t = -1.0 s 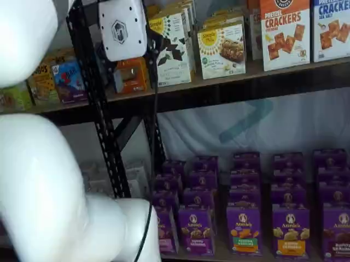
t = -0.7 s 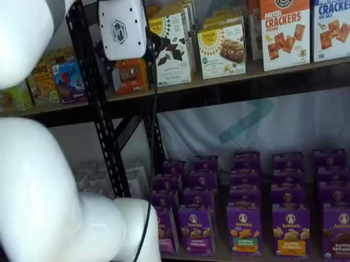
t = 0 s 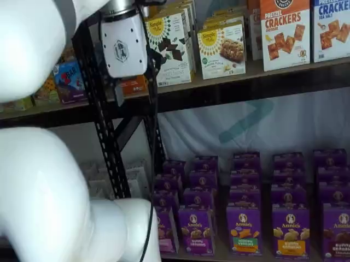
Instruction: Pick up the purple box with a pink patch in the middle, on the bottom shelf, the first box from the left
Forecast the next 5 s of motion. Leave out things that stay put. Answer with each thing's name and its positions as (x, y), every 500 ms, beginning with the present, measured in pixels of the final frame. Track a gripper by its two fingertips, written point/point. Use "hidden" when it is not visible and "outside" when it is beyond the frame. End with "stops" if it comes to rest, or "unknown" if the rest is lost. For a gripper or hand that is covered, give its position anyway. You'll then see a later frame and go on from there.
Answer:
gripper: (121, 102)/(152, 100) (125, 128)/(154, 128) (131, 156)/(158, 156) (139, 180)/(164, 180) (145, 206)/(169, 206) (149, 223)/(173, 224) (152, 233)/(175, 234) (153, 228)/(174, 228) (150, 220)/(171, 220) (155, 214)/(175, 213) (156, 210)/(175, 210)

